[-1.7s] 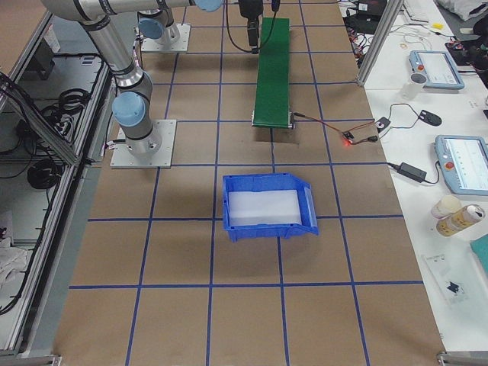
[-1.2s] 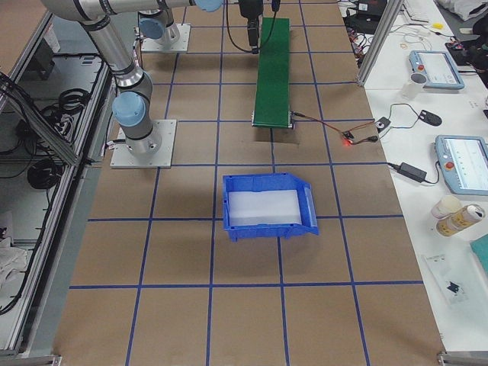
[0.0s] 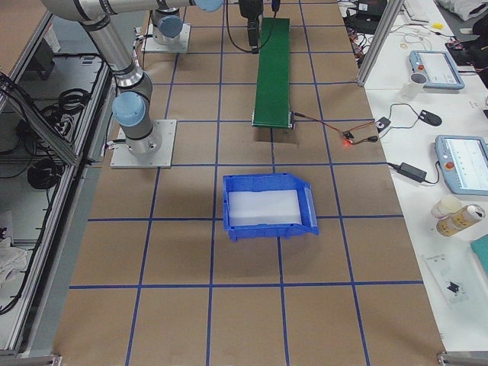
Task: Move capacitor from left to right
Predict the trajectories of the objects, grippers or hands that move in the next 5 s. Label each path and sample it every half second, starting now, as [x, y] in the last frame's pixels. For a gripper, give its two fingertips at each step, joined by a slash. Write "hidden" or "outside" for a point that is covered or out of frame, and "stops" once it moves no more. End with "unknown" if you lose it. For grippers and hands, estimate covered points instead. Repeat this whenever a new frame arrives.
robot's left gripper: outside outside outside outside outside outside outside outside outside outside/[273, 3] [278, 13]/[278, 16]

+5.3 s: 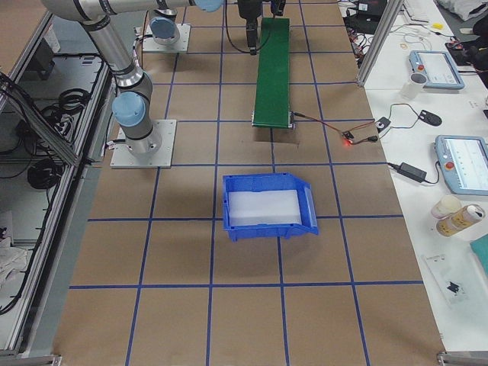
small dark cylindrical capacitor: [278, 14] [280, 20] [279, 25] [277, 30] hidden hidden hidden hidden hidden hidden hidden
robot's left gripper: [279, 16]/[279, 19] [281, 21]/[281, 24] [277, 25]/[277, 29] [275, 22]/[276, 31] [267, 5]/[268, 14] outside/[260, 0] outside outside outside stops
robot's right gripper: [255, 41]/[254, 55] [255, 41]/[254, 55] [255, 41]/[254, 55] [255, 41]/[254, 55] [256, 41]/[255, 54] [260, 55]/[261, 68] [263, 78]/[265, 91] [272, 76]/[273, 92] [275, 84]/[276, 101] [280, 83]/[282, 101] [280, 86]/[281, 103]

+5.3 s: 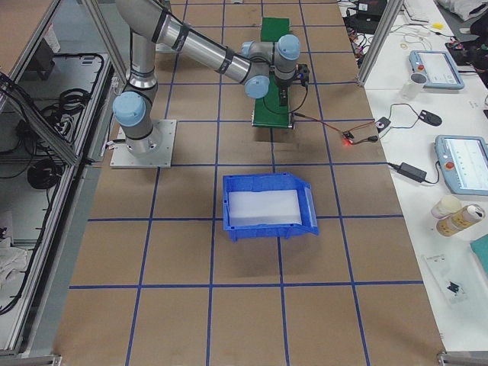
small dark cylindrical capacitor: hidden hidden hidden hidden [273, 98] [274, 100] [275, 102] [275, 121] [275, 149] [275, 178] [275, 197]
robot's right gripper: [279, 88]/[281, 105] [277, 89]/[279, 107] [277, 88]/[277, 106] [275, 82]/[273, 98] [274, 84]/[272, 100] [273, 93]/[272, 104] [274, 101]/[274, 106] [283, 106]/[283, 111] [284, 133]/[286, 139] [275, 170]/[280, 176] [269, 200]/[275, 207]

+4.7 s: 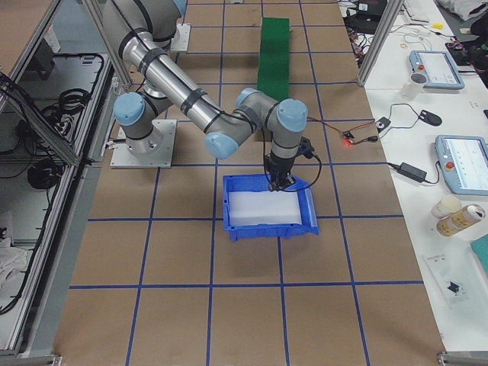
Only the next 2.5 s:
small dark cylindrical capacitor: [275, 187] [275, 201] [275, 211] stops
robot's right gripper: [273, 182]/[278, 189] [269, 203]/[275, 210] [266, 184]/[281, 202] [262, 125]/[276, 143] [255, 70]/[263, 87] [251, 44]/[256, 58]

